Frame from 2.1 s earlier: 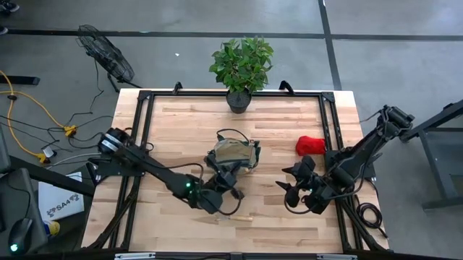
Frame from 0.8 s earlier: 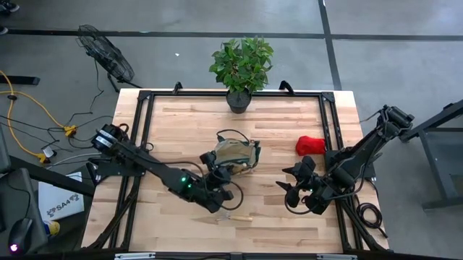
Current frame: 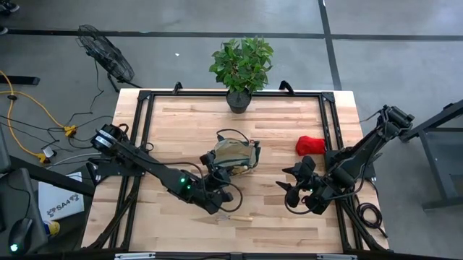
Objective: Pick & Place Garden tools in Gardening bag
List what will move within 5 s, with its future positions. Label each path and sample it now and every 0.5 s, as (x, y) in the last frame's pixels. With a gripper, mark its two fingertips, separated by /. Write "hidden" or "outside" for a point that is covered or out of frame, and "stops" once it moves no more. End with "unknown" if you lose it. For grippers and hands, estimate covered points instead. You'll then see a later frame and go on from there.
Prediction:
robot's left gripper: (233, 165)/(233, 165) (233, 164)/(233, 164) (228, 174)/(228, 174) (225, 208)/(225, 208) (231, 213)/(230, 222) (236, 211)/(233, 222) (237, 216)/(234, 226) (236, 214)/(233, 224) (235, 213)/(232, 223) (235, 216)/(233, 221) (234, 217)/(233, 220)

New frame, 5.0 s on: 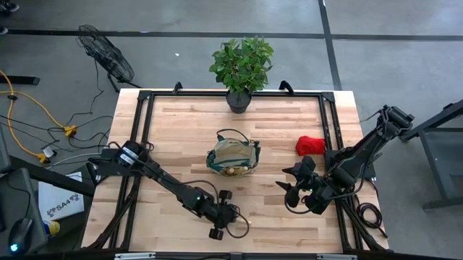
wooden-handled mini garden rake: (234, 220) (236, 218) (238, 206) (242, 183) (244, 159) (242, 147) (240, 147) (238, 149) hidden hidden hidden
robot's left gripper: (234, 217)/(233, 220) (235, 216)/(234, 219) (238, 207)/(237, 210) (244, 179)/(244, 183) (248, 153)/(249, 156) (240, 146)/(241, 149) (235, 148)/(236, 150) (235, 153)/(236, 156) (235, 154)/(235, 157) (234, 150)/(235, 156) (234, 148)/(235, 154)

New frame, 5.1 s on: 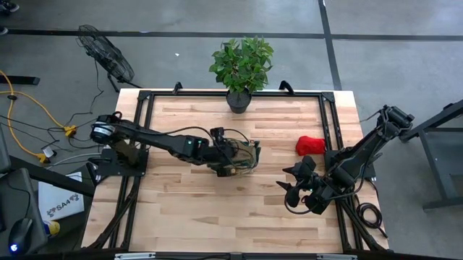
red gardening glove: (310, 146) (310, 146) (310, 146) (310, 146) (310, 146) (310, 146) (311, 146) (312, 149) (310, 151) (296, 156) (284, 160)
robot's left gripper: (233, 146)/(234, 152) (227, 137)/(228, 144) (218, 142)/(220, 149) (205, 149)/(207, 156) (196, 153)/(198, 159) (190, 157)/(192, 164) stops
robot's right gripper: (277, 181)/(282, 170) (289, 178)/(294, 167) (308, 156)/(319, 150) (314, 150)/(321, 139) (315, 149)/(317, 137) (313, 148)/(313, 137) (309, 152)/(309, 141) (310, 153)/(311, 148) (310, 154)/(311, 152) (303, 157)/(303, 155) (284, 163)/(284, 161)

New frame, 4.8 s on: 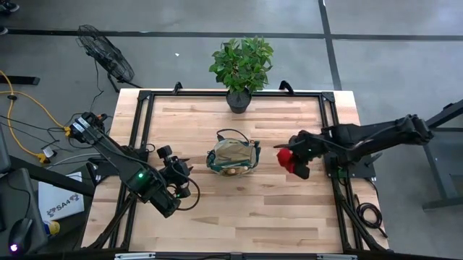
red gardening glove: (288, 160) (279, 160) (256, 155) (239, 150) (230, 148) (234, 151) stops
robot's right gripper: (289, 160)/(289, 159) (280, 162)/(280, 161) (260, 162)/(260, 160) (238, 150)/(238, 148) (231, 150)/(231, 149) (237, 153)/(237, 151) (237, 155)/(237, 149) (236, 157)/(238, 147) (243, 161)/(243, 147) (261, 162)/(260, 147) (281, 157)/(280, 144)

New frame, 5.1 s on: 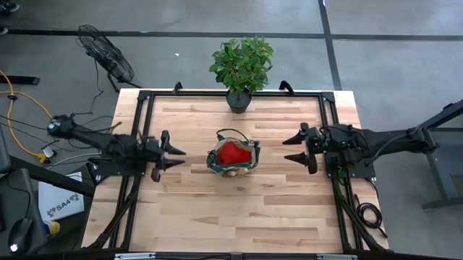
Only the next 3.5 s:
robot's left gripper: (187, 155)/(185, 162) (188, 151)/(187, 158) (189, 152)/(188, 159) (187, 146)/(187, 153) (186, 146)/(186, 152) (183, 150)/(182, 157) stops
robot's right gripper: (283, 157)/(281, 144) (288, 155)/(285, 143) (288, 153)/(287, 140) (287, 151)/(286, 139) (286, 150)/(286, 138) (287, 145)/(289, 134) stops

